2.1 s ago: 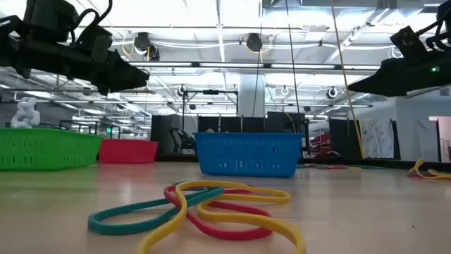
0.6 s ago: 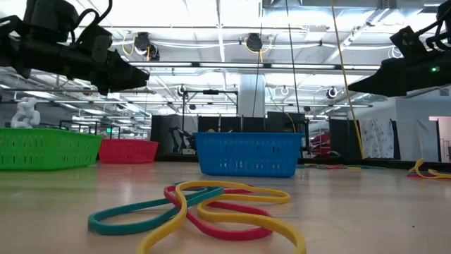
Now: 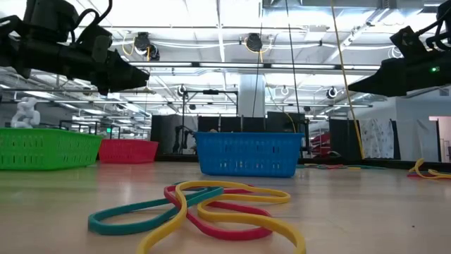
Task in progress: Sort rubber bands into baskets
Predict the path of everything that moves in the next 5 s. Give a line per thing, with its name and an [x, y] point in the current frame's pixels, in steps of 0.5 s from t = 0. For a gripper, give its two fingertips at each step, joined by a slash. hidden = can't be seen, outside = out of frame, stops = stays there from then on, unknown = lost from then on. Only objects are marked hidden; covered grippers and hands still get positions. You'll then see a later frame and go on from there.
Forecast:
robot's left gripper: [146, 83]/[148, 77] [146, 83]/[148, 77] [147, 82]/[149, 76] [150, 67]/[150, 54] [170, 57]/[169, 45] [188, 49]/[188, 38] [189, 47]/[188, 36] [187, 43]/[182, 31] stops
robot's right gripper: [349, 88]/[349, 88] [349, 88]/[349, 88] [345, 70]/[345, 70] [342, 72]/[342, 72] [333, 72]/[333, 72] [337, 84]/[337, 84] [346, 103]/[345, 103] [354, 114]/[352, 114] [380, 122]/[375, 123] [421, 159]/[411, 159] [428, 161]/[409, 159]

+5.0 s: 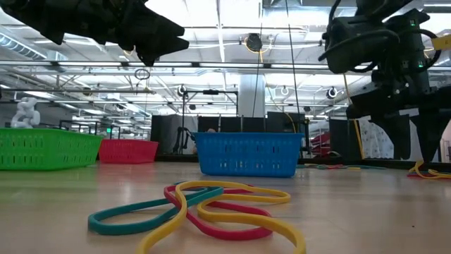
yellow rubber band: [432, 171] [432, 171] [430, 171] [416, 160] [381, 122] [372, 97] [362, 73] [400, 98] [435, 153] [432, 164] [432, 175]
teal rubber band: hidden hidden hidden [423, 174] [399, 171] [381, 153] [363, 136] [397, 152] [437, 172] stops
robot's left gripper: [188, 44]/[183, 31] [189, 46]/[185, 34] [189, 46]/[185, 34] [189, 46]/[185, 34] [189, 48]/[184, 36] [191, 44]/[188, 32] [203, 27]/[200, 12] [246, 42]/[242, 28] [248, 54]/[245, 41] [245, 64]/[243, 53] [246, 64]/[243, 52]
robot's right gripper: [428, 161]/[409, 159] [426, 162]/[412, 161] [427, 164]/[422, 164] [379, 133]/[379, 133] [370, 70]/[370, 70] [366, 45]/[366, 45] [355, 21]/[355, 21] [407, 34]/[407, 34] outside [450, 120]/[447, 121] [440, 141]/[432, 140]

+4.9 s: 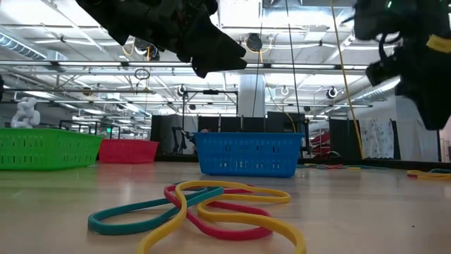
teal rubber band: [440, 171] [440, 171] [440, 171] [435, 161] [427, 143] [380, 99] [330, 80] [257, 65] [248, 117] [247, 140] hidden
robot's left gripper: [246, 64]/[243, 52] [247, 60]/[245, 48] [247, 60]/[244, 49] [247, 60]/[244, 49] [245, 63]/[242, 50] [236, 67]/[232, 55] [178, 76]/[181, 72] [167, 79]/[172, 78] stops
robot's right gripper: [438, 132]/[432, 132] outside/[440, 161] outside/[447, 174] outside [422, 115]/[421, 115] [392, 70]/[392, 70] [330, 39]/[329, 39] [258, 41]/[258, 41] [247, 107]/[247, 107] [253, 124]/[253, 124] [264, 113]/[261, 111]

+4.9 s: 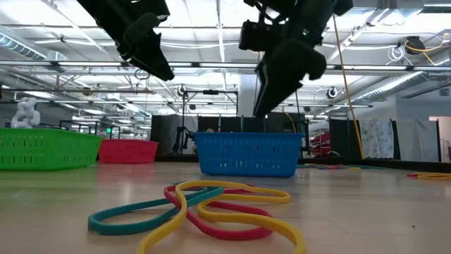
teal rubber band: [155, 209] [155, 209] [155, 209] [155, 209] [162, 195] [194, 128] [226, 61] [251, 55] hidden hidden hidden
blue plastic basket: [248, 154] [248, 154] [248, 154] [251, 154] [261, 155] stops
robot's left gripper: [168, 79]/[172, 78] [184, 63]/[191, 59] [189, 57]/[188, 43] [158, 88]/[154, 75] [125, 85]/[112, 74] [125, 106]/[110, 104] [128, 64]/[116, 63] [123, 41]/[116, 35] [122, 42]/[113, 37] stops
robot's right gripper: [258, 117]/[256, 115] [259, 82]/[251, 87] [196, 125]/[188, 123] [175, 163]/[170, 159] [187, 193]/[184, 189] [188, 158]/[188, 158] [218, 0]/[218, 0] outside [267, 83]/[267, 83] [260, 121]/[260, 121] [241, 143]/[241, 143]

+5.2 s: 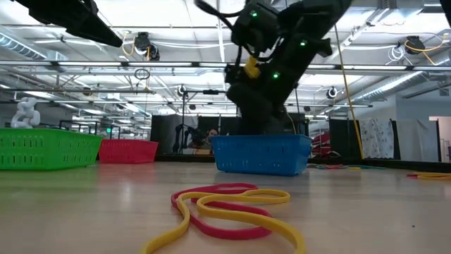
robot's left gripper: [121, 43]/[113, 38] [120, 44]/[110, 39] [120, 44]/[110, 39] [120, 44]/[111, 39] [120, 44]/[110, 39] [118, 45]/[107, 39] [111, 47]/[97, 37] [90, 54]/[69, 36] [79, 57]/[44, 34] [92, 61]/[60, 41] [96, 62]/[66, 43]
robot's right gripper: [236, 145]/[236, 145] [226, 145]/[226, 145] [232, 147]/[232, 147] [228, 145]/[228, 145] [222, 140]/[222, 140] [238, 150]/[238, 150] [249, 117]/[252, 119] [290, 79]/[290, 87] outside outside outside

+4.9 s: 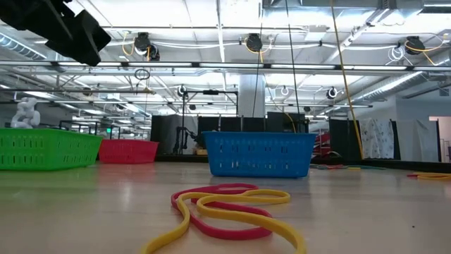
teal rubber band: hidden hidden hidden hidden hidden hidden hidden [337, 51] [264, 73] [257, 120] hidden
robot's left gripper: [96, 62]/[66, 43] [95, 63]/[65, 43] [95, 63]/[65, 43] [99, 63]/[70, 45] [100, 63]/[71, 45] [101, 63]/[73, 46] [102, 62]/[73, 46] [137, 67]/[125, 67] [118, 63]/[118, 66] [111, 61]/[111, 62] [112, 61]/[111, 62]
robot's right gripper: outside outside outside outside outside outside outside [336, 0]/[336, 0] [270, 32]/[270, 32] [256, 86]/[256, 86] [253, 85]/[256, 92]

